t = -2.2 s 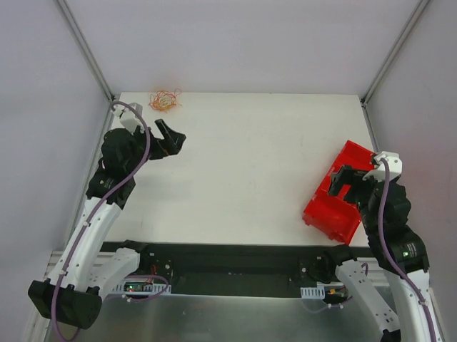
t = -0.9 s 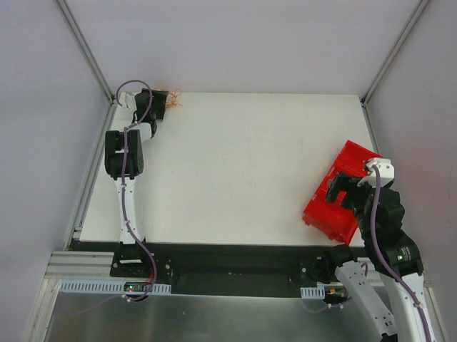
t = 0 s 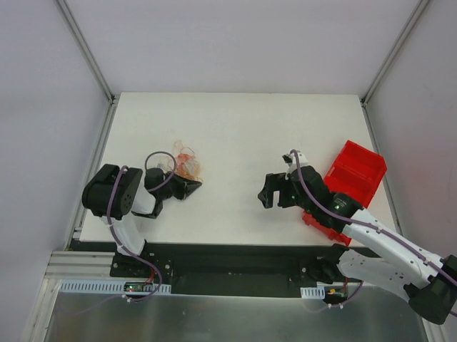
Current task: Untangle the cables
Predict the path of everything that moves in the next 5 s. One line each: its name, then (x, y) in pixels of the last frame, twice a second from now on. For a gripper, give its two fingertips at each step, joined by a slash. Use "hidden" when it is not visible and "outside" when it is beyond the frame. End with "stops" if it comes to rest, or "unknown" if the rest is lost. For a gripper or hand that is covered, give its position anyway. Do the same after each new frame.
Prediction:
yellow cable: (189, 167) (218, 188) (227, 200) (225, 202) (225, 201) (226, 200) (228, 196) (246, 175) (260, 165) (280, 164) (320, 175)
yellow cable: (189, 169) (218, 191) (227, 203) (226, 206) (225, 206) (226, 205) (225, 204) (220, 196) (213, 191) (207, 188) (198, 189)
orange cable: (186, 162) (218, 185) (226, 196) (221, 200) (220, 202) (222, 202) (221, 201) (219, 194) (211, 191) (206, 187) (199, 184)
white cable: (187, 165) (218, 187) (227, 198) (224, 201) (224, 201) (224, 201) (225, 199) (223, 192) (215, 187) (209, 184) (202, 182)
robot's left gripper: (198, 182)/(198, 182) (228, 218)/(230, 217) (213, 202)/(226, 200) (201, 192)/(215, 190) (211, 197)/(226, 196) (215, 191)/(233, 192) (212, 190)/(230, 190) (206, 190)/(225, 187) (192, 188)/(212, 184) (184, 188)/(205, 181) (172, 190)/(193, 180)
robot's right gripper: (259, 195)/(282, 191) (258, 202)/(279, 198) (242, 200)/(257, 196) (228, 198)/(234, 195) (233, 191)/(244, 187) (237, 183)/(243, 181) (246, 176)/(246, 176) (280, 152)/(280, 152) (316, 147)/(316, 147) (352, 152)/(352, 152) (391, 157)/(391, 157)

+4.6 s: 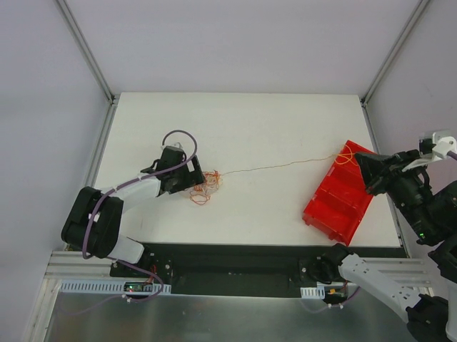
yellow cable: (284, 165) (329, 178) (374, 191) (386, 192) (345, 163) (316, 135) (318, 139) (325, 152) (337, 162) (357, 161) (340, 174)
yellow cable: (206, 187) (197, 189) (188, 191) (181, 191) stops
orange cable: (205, 187) (198, 183) (191, 180) (186, 178) stops
white cable: (208, 183) (200, 181) (192, 179) (187, 178) stops
robot's left gripper: (183, 188)/(204, 180) (171, 190)/(192, 181) (165, 190)/(186, 180) (162, 185)/(183, 174) (169, 146)/(190, 140) (188, 135)/(204, 133) (194, 147)/(208, 145) stops
robot's right gripper: (357, 151)/(357, 151) (396, 159)/(396, 159) (406, 166)/(406, 166) (403, 175)/(403, 175) (396, 127)/(396, 127) (342, 94)/(342, 94) (385, 97)/(385, 97) (369, 130)/(369, 130) (366, 120)/(366, 120) (409, 125)/(409, 125) (380, 134)/(380, 134)

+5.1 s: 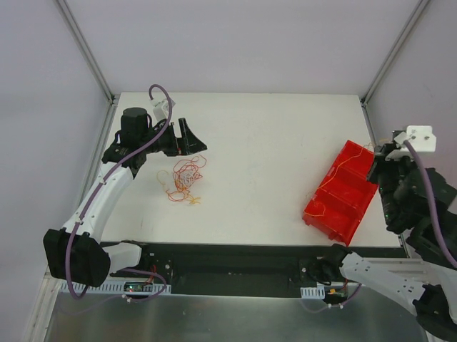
yellow cable: (336, 177) (334, 201) (333, 191) (335, 193) (337, 194) (332, 197) (314, 205) (328, 200) (333, 186) (332, 186) (343, 200)
robot's right gripper: (377, 145)/(377, 145) (401, 181)/(401, 181) (394, 158)/(394, 158) (354, 151)/(354, 151) (390, 144)/(390, 144) (390, 158)/(390, 158) (355, 192)/(355, 192) (404, 173)/(404, 173) (361, 154)/(361, 154) (387, 150)/(387, 150) (411, 155)/(411, 155)

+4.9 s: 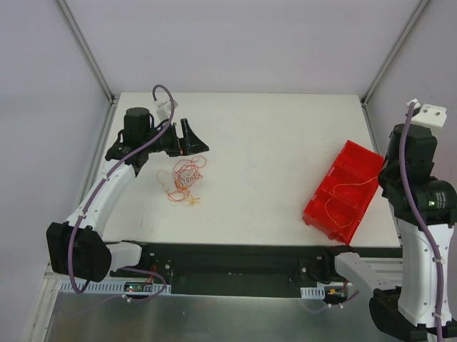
yellow cable: (344, 199) (338, 210) (335, 214) stops
robot's left gripper: (195, 148)/(209, 147) (195, 148)/(209, 147) (195, 148)/(209, 147) (194, 149)/(208, 147) (179, 169)/(197, 163) (160, 180)/(176, 168) (147, 181)/(160, 165) (164, 174)/(169, 167) (162, 177)/(168, 167) (169, 169)/(175, 157) (173, 176)/(177, 169)
robot's right gripper: (410, 155)/(410, 155) (360, 186)/(360, 186) (323, 206)/(323, 206) (323, 191)/(335, 196) (325, 202)/(325, 202) (316, 195)/(329, 200) (302, 188)/(317, 191) (296, 191)/(310, 193) (292, 193)/(305, 194) stops

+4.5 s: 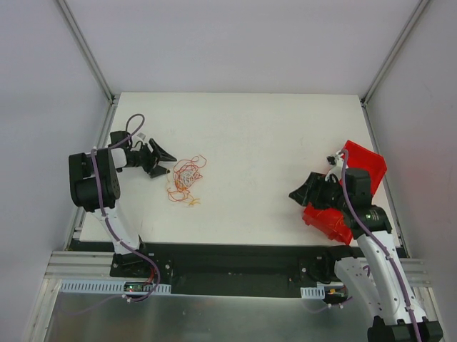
yellow cable: (181, 191) (183, 192) (186, 192) (182, 183) (168, 142) (153, 97) (160, 106) (203, 128) (250, 191) (255, 197) (260, 203)
robot's left gripper: (170, 169)/(176, 158) (173, 176)/(177, 169) (173, 175)/(174, 174) (168, 165)/(168, 165) (150, 77)/(150, 77) outside outside (207, 48)/(207, 48) (257, 159)/(257, 159) (247, 193)/(249, 193) (234, 185)/(249, 185)
robot's right gripper: (291, 194)/(303, 196) (291, 196)/(304, 197) (291, 197)/(303, 198) (283, 200)/(296, 201) (260, 195)/(274, 192) (260, 192)/(275, 189) (192, 151)/(209, 139) (242, 158)/(263, 151) (295, 192)/(318, 191) (272, 205)/(293, 202) (263, 204)/(283, 204)

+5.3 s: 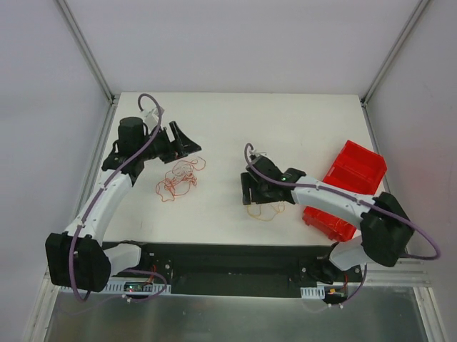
yellow cable: (263, 207) (263, 207) (261, 204) (289, 192) (322, 202) (329, 214) stops
robot's left gripper: (189, 153)/(201, 147) (184, 148)/(196, 144) (184, 150)/(196, 146) (184, 150)/(196, 147) (184, 150)/(196, 147) (185, 150)/(196, 147) (183, 150)/(195, 146) (178, 152)/(189, 146) (173, 179)/(182, 171) (170, 171)/(178, 166) (171, 175)/(176, 170)
robot's right gripper: (245, 201)/(262, 199) (240, 205)/(255, 207) (247, 204)/(249, 204) (280, 185)/(280, 185) (332, 205)/(332, 205) (326, 213)/(326, 213) (313, 204)/(326, 214) (311, 197)/(329, 207) (291, 201)/(307, 207) (265, 213)/(281, 213) (262, 212)/(279, 211)

